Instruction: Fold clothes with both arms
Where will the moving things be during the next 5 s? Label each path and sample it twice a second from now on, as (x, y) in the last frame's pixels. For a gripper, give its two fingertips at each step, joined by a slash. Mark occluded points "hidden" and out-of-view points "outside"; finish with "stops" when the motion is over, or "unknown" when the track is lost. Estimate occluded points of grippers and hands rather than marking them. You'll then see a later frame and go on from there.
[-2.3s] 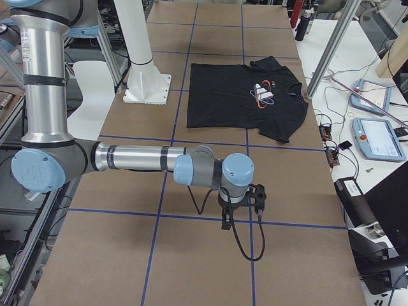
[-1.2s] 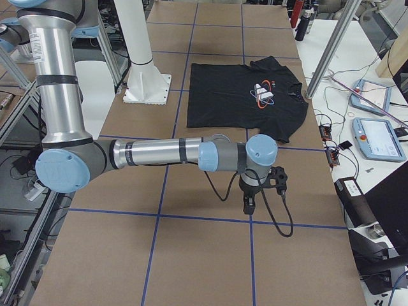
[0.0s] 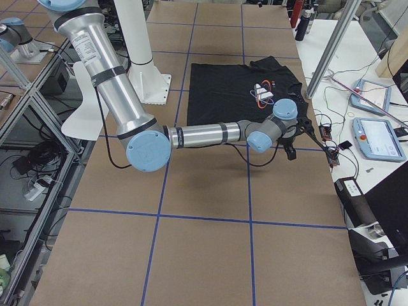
robot's left gripper: (264, 2)/(260, 7) (271, 10)/(267, 15) (273, 12)/(270, 15) stops
robot's right gripper: (282, 142)/(289, 157) (284, 128)/(291, 143) (286, 126)/(291, 141) (282, 133)/(286, 146) (283, 136)/(286, 144) (286, 138)/(286, 138) (290, 136)/(290, 136) (294, 130)/(294, 138) (293, 134)/(292, 144) (290, 137)/(289, 146) (290, 136)/(288, 146)

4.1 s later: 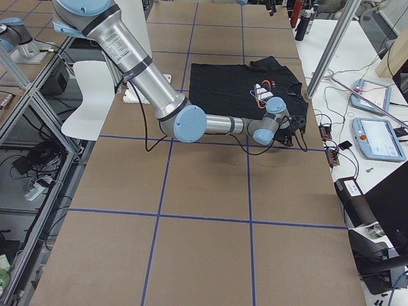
robot's right gripper: (292, 135)/(291, 145) (290, 137)/(289, 146) (289, 136)/(288, 145) (288, 135)/(287, 145) (288, 137)/(286, 146) (289, 140)/(289, 140) (291, 124)/(291, 124) (283, 111)/(283, 111) (281, 100)/(281, 100) (285, 98)/(285, 98) (287, 98)/(287, 98)

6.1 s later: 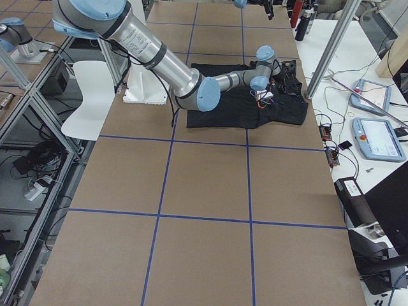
robot's left gripper: (272, 19)/(270, 21) (271, 35)/(272, 39) (270, 47)/(272, 51) (270, 51)/(272, 55) (271, 52)/(273, 56) (271, 53)/(273, 57) stops

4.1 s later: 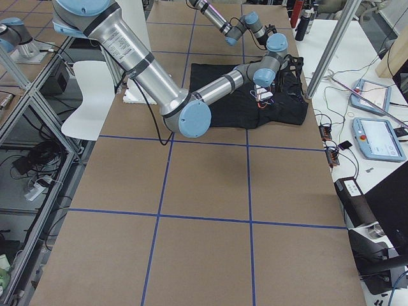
robot's left gripper: (271, 55)/(272, 57) (272, 55)/(272, 57) (271, 56)/(272, 58) (271, 56)/(272, 58) (271, 56)/(272, 58) (272, 57)/(272, 57) (274, 56)/(274, 56) (273, 57)/(273, 57) (268, 71)/(268, 71) (270, 79)/(270, 79) (276, 76)/(276, 76)

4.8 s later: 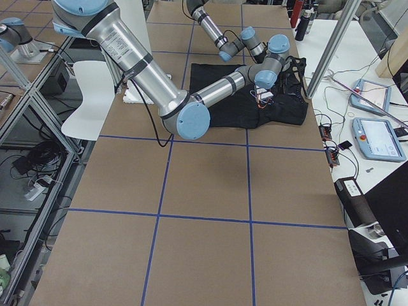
robot's left gripper: (274, 78)/(274, 78) (279, 74)/(279, 74) (281, 73)/(281, 73) (278, 71)/(282, 72) (272, 67)/(276, 67) (253, 55)/(257, 56) (238, 43)/(241, 45) (232, 38)/(234, 42) (224, 41)/(226, 43) (215, 46)/(217, 48) (214, 47)/(217, 49)
robot's right gripper: (285, 77)/(282, 93) (284, 80)/(282, 95) (284, 82)/(282, 97) (284, 82)/(282, 97) (281, 82)/(278, 97) (265, 86)/(260, 101) (247, 91)/(242, 106) (237, 94)/(232, 110) (227, 97)/(222, 112) (213, 102)/(209, 116) (202, 109)/(199, 122)

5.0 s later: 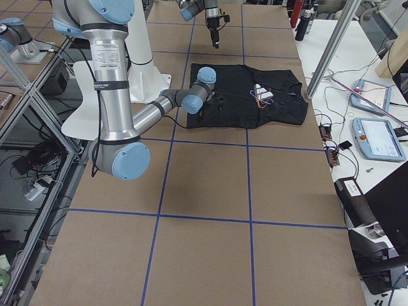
robot's left gripper: (214, 47)/(217, 49) (215, 47)/(217, 49) (215, 47)/(217, 49) (215, 47)/(217, 49) (215, 47)/(217, 48) (215, 46)/(217, 48) (215, 46)/(217, 48) (215, 46)/(217, 48) (211, 49)/(213, 51) (201, 56)/(203, 59) (196, 59)/(198, 64)
robot's right gripper: (202, 108)/(200, 122) (197, 114)/(195, 127) (195, 115)/(193, 128) (193, 116)/(191, 128) (192, 120)/(191, 128) (192, 122)/(191, 129) (191, 125)/(191, 125) (191, 117)/(191, 118) (193, 114)/(193, 115) stops

